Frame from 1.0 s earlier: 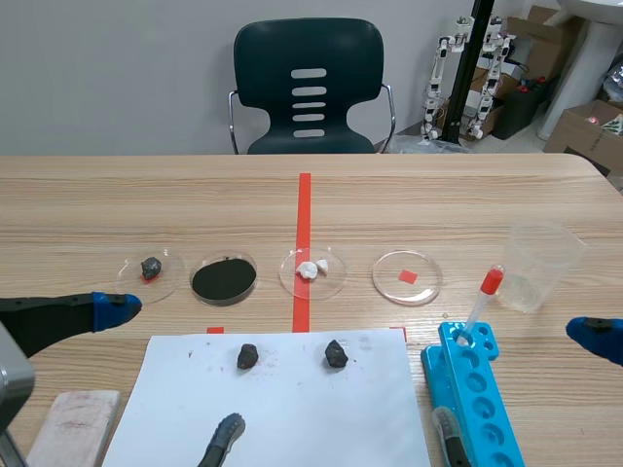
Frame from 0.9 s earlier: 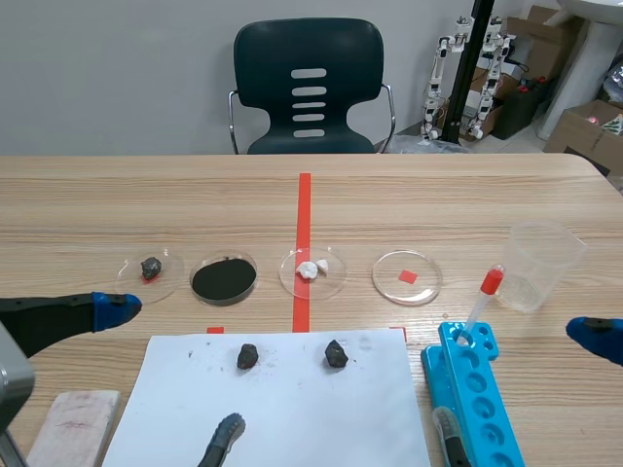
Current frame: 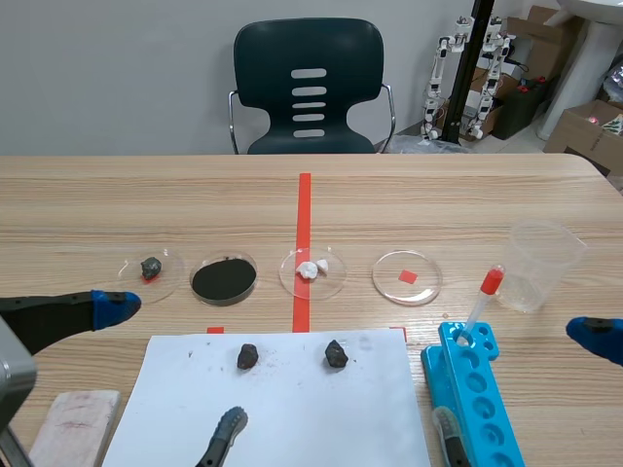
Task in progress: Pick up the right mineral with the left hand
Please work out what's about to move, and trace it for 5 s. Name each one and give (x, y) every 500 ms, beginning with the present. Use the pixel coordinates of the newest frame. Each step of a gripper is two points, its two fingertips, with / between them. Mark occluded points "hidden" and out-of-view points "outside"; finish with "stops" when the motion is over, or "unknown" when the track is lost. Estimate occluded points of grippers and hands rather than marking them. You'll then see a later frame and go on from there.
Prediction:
robot's left gripper: (134, 312)/(227, 406) (161, 315)/(246, 413) (228, 327)/(301, 392) (236, 301)/(319, 326) (300, 315)/(382, 343) (302, 322)/(381, 347) (293, 338)/(367, 366) (310, 346)/(353, 363) (323, 345)/(349, 355) (321, 347)/(347, 356) (330, 348)/(347, 354)

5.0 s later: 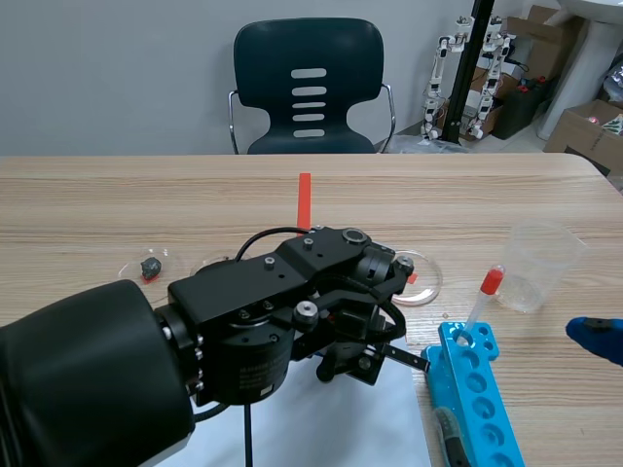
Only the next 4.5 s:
dark mineral rock: hidden hidden hidden (198, 237) (182, 258) (177, 302) (182, 329) (181, 342) stops
robot's left gripper: (330, 348)/(347, 354) (324, 338)/(339, 345) (281, 290)/(298, 293) (200, 225)/(220, 228) (180, 248)/(201, 255) (176, 308)/(199, 322) (174, 313)/(196, 329) (175, 336)/(196, 352) stops

